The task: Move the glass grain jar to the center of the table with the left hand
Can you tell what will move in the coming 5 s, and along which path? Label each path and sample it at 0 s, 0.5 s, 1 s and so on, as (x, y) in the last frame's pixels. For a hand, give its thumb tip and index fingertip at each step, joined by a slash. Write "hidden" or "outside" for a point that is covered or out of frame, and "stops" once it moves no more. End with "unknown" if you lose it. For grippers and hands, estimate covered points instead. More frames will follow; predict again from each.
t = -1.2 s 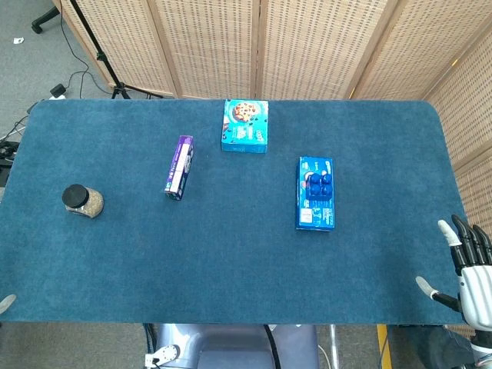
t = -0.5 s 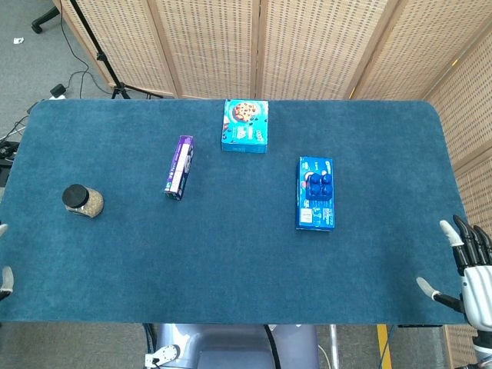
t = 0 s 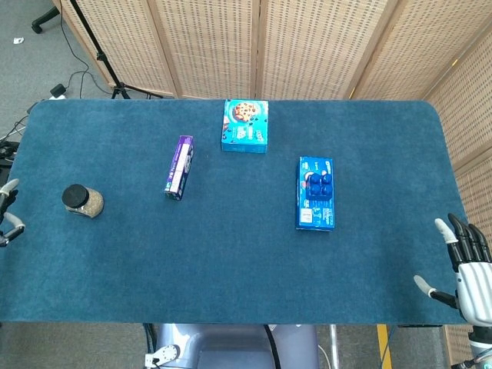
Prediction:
glass grain jar with black lid: (83, 201) (83, 201) (102, 205) (140, 220) (179, 237) (198, 244) (201, 245) (201, 245) (201, 245) (201, 245) (211, 238)
left robot hand: (6, 214)/(17, 181) (36, 202)/(46, 175) (73, 210)/(87, 183) (117, 226)/(134, 199) (159, 242)/(178, 215) (174, 244)/(195, 216) (161, 242)/(169, 203) (157, 262)/(173, 213) (175, 267)/(202, 225) (194, 258)/(220, 221) (208, 247)/(232, 213)
right robot hand: (416, 277)/(437, 220) (415, 276)/(436, 219) (417, 276)/(438, 219) (418, 276)/(441, 219) (422, 275)/(446, 217) (424, 274)/(449, 216) (420, 275)/(444, 218) (417, 277)/(440, 218) (417, 276)/(440, 218) (418, 272)/(442, 214) (420, 270)/(445, 212)

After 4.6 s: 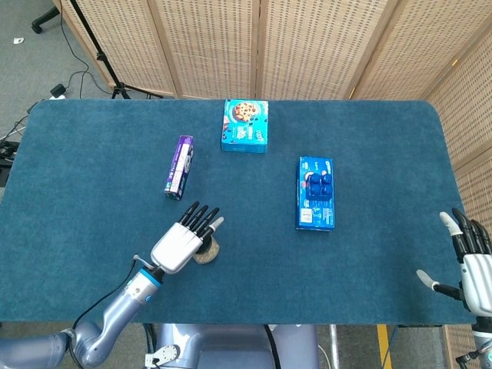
glass grain jar with black lid: (201, 245) (214, 236) (224, 224) (231, 216) (239, 212) (239, 212) hidden hidden hidden (241, 185) (241, 185)
left robot hand: (198, 255)/(223, 219) (211, 245)/(234, 210) (223, 229)/(242, 194) (229, 215)/(244, 181) (235, 206)/(250, 172) (234, 231)/(257, 198) (246, 228)/(268, 195) (252, 214)/(271, 182) (252, 198)/(269, 166) (211, 196)/(231, 154) (127, 214)/(128, 160)
right robot hand: (418, 271)/(442, 214) (421, 270)/(445, 212) (421, 268)/(446, 211) (417, 268)/(440, 211) (421, 264)/(445, 207) (416, 267)/(439, 210) (419, 265)/(444, 208) (422, 263)/(448, 205) (424, 260)/(451, 203) (424, 262)/(452, 204) (422, 266)/(449, 208)

